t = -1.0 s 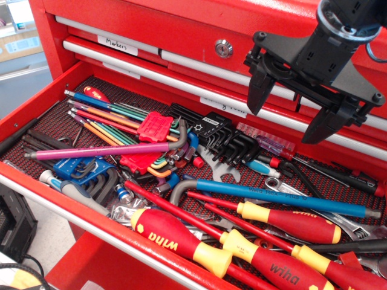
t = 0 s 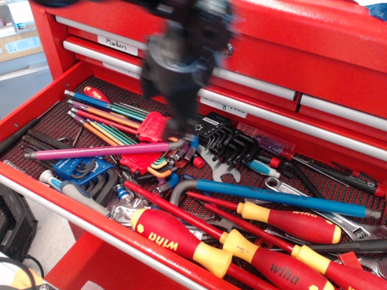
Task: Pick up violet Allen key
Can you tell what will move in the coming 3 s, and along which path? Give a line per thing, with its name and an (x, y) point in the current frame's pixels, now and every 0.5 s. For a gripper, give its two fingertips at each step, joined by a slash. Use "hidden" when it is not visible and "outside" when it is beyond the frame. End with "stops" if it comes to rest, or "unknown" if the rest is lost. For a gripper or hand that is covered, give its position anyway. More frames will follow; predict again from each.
violet Allen key: (115, 149) (115, 149) (115, 149) (115, 150) (117, 152) (103, 139) (82, 75)
black robot gripper: (174, 123)/(181, 144) (139, 126)/(137, 148) (126, 134)/(121, 162) (127, 146)/(123, 172) (125, 159)/(125, 172) (115, 141)/(114, 153) (94, 80)/(91, 91)

